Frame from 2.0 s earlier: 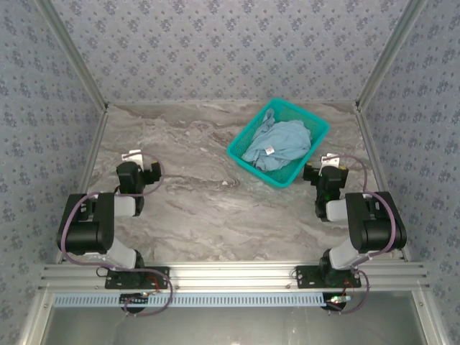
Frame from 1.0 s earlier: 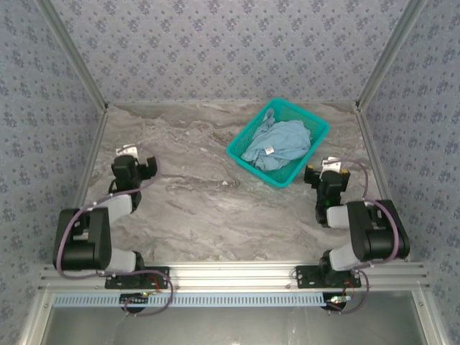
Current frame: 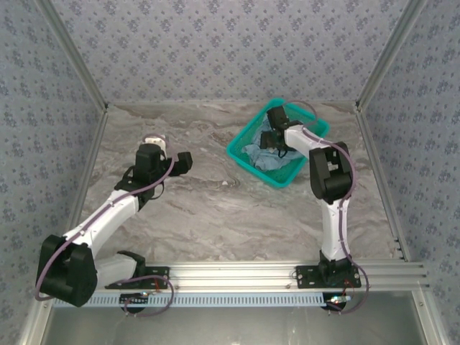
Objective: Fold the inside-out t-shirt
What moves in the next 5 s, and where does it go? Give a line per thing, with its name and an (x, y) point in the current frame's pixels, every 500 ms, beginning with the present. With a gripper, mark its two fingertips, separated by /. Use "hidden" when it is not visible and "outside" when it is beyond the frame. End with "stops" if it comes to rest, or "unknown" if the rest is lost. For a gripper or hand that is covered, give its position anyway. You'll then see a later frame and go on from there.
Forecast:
light blue t-shirt: (277, 144) (268, 118) (233, 109) (199, 153) (199, 160) (200, 167) (206, 168) stops
teal plastic basket: (278, 142) (278, 142) (278, 142) (279, 142) (282, 140) (292, 136) (332, 125) (340, 123) (342, 123) (346, 123) (347, 123)
robot's left gripper: (163, 158)/(187, 155) (154, 158)/(179, 154) (122, 164)/(147, 153) (103, 175)/(127, 160) (196, 175)/(218, 180) (209, 178)/(231, 184) (198, 175)/(222, 180) (187, 168)/(212, 170) (180, 173)/(205, 174) (165, 175)/(190, 173) (169, 184)/(188, 182)
robot's right gripper: (267, 144)/(287, 145) (281, 129)/(282, 129) (215, 88)/(217, 87) (190, 146)/(205, 140) (257, 164)/(276, 158) (280, 171)/(297, 167) (296, 151)/(317, 149) (296, 119)/(313, 122) (301, 129)/(309, 129) (308, 135)/(322, 133) (248, 156)/(264, 150)

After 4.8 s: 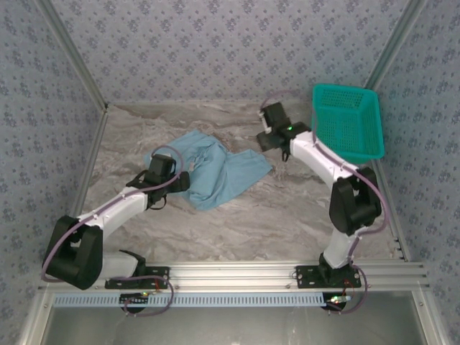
light blue t-shirt: (208, 168) (208, 168) (211, 165) (224, 154) (222, 156) (220, 158) (217, 160) (212, 160) (230, 143) (237, 141) (231, 150)
robot's left gripper: (161, 181)/(184, 178) (178, 182)/(192, 181) (183, 176)/(183, 176) (164, 135)/(164, 135) (173, 143)/(185, 141) (168, 180)/(187, 178) (175, 184)/(188, 183) (184, 178)/(184, 178) (159, 130)/(159, 130) (122, 94)/(122, 94) (140, 53)/(140, 53)
robot's right gripper: (267, 140)/(283, 134) (250, 166)/(265, 162) (261, 159)/(261, 159) (308, 104)/(308, 104) (282, 136)/(293, 135) (246, 172)/(260, 165) (251, 174)/(262, 169) (259, 167)/(259, 167) (300, 105)/(301, 105) (343, 90)/(343, 90) (315, 51)/(315, 51)

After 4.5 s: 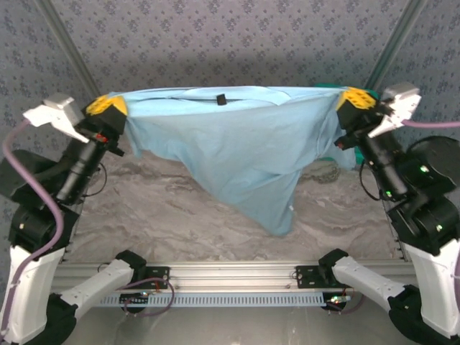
light blue t-shirt: (237, 141) (231, 150) (224, 159) (219, 166) (219, 166) (219, 166) (219, 166) (219, 166) (218, 163) (214, 160) (215, 161)
robot's left gripper: (121, 94)/(121, 94) (140, 53)/(140, 53) (156, 87)/(168, 85) (202, 158)/(215, 163) (241, 221)/(245, 230) (245, 219)/(245, 219) (245, 216)/(250, 226) (249, 221)/(249, 221) (245, 203)/(245, 203) (238, 189)/(238, 189) (228, 188)/(233, 189)
robot's right gripper: (344, 90)/(344, 89) (313, 51)/(314, 51) (273, 101)/(284, 98) (270, 183)/(284, 181) (280, 180)/(294, 181) (280, 181)/(294, 182) (282, 183)/(297, 184) (282, 184)/(297, 186) (276, 193)/(290, 193) (253, 207)/(262, 204) (251, 194)/(256, 194)

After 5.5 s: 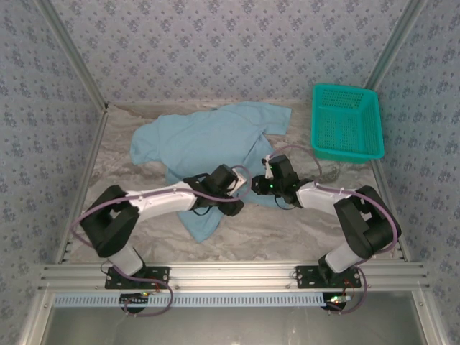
robot's left gripper: (225, 194)/(238, 205) (227, 191)/(234, 197) (226, 190)/(232, 195) (226, 187)/(232, 192) (232, 187)/(232, 187) (236, 187)/(236, 187) (238, 188)/(238, 188) (230, 165)/(230, 165) (232, 158)/(232, 158) (233, 163)/(233, 163) (234, 159)/(234, 159)
robot's right gripper: (253, 183)/(257, 183) (257, 181)/(261, 182) (257, 182)/(261, 182) (257, 182)/(261, 182) (259, 186)/(264, 186) (240, 204)/(246, 201) (232, 198)/(241, 197) (263, 198)/(264, 198) (252, 200)/(257, 198) (239, 195)/(240, 194) (230, 195)/(231, 195)

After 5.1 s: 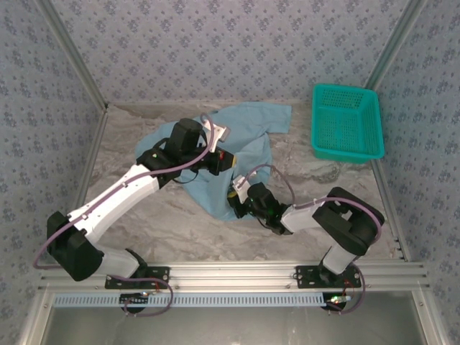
light blue t-shirt: (219, 153) (219, 153) (219, 152) (219, 154) (219, 155) (219, 157) (220, 157) (219, 157) (218, 157) (214, 157) (225, 169)
robot's left gripper: (235, 159)/(235, 159) (237, 163)/(237, 163) (247, 156)/(247, 156) (247, 161)/(247, 161) (244, 158)/(244, 158) (262, 140)/(262, 140) (268, 147)/(268, 147) (261, 146)/(261, 146) (247, 137)/(247, 137) (209, 118)/(209, 118) (156, 113)/(156, 113)
robot's right gripper: (229, 195)/(230, 195) (235, 177)/(236, 177) (227, 180)/(228, 180) (230, 173)/(233, 172) (231, 169)/(235, 168) (215, 169)/(220, 167) (210, 156)/(220, 152) (210, 157)/(227, 153) (218, 160)/(229, 157) (227, 165)/(227, 165) (242, 169)/(243, 169)

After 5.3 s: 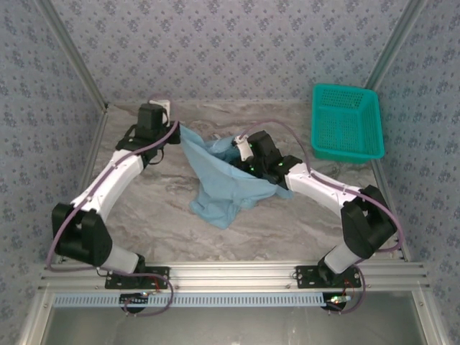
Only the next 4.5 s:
light blue t-shirt: (231, 177) (234, 165) (236, 153) (235, 150) (243, 149) (242, 141) (240, 148) (239, 160) (223, 144) (208, 152)
robot's left gripper: (174, 127)/(174, 127) (192, 157)/(192, 157) (180, 154)/(192, 154) (225, 160)/(238, 169) (254, 181)/(256, 183) (246, 188)/(247, 191) (209, 148)/(224, 157) (224, 132)/(225, 132) (193, 110)/(193, 110) (162, 109)/(162, 109)
robot's right gripper: (231, 165)/(231, 165) (232, 126)/(233, 126) (234, 114)/(234, 114) (229, 115)/(229, 115) (236, 109)/(237, 109) (245, 92)/(245, 92) (250, 111)/(250, 111) (250, 112)/(251, 112) (284, 89)/(284, 89) (244, 116)/(245, 116)

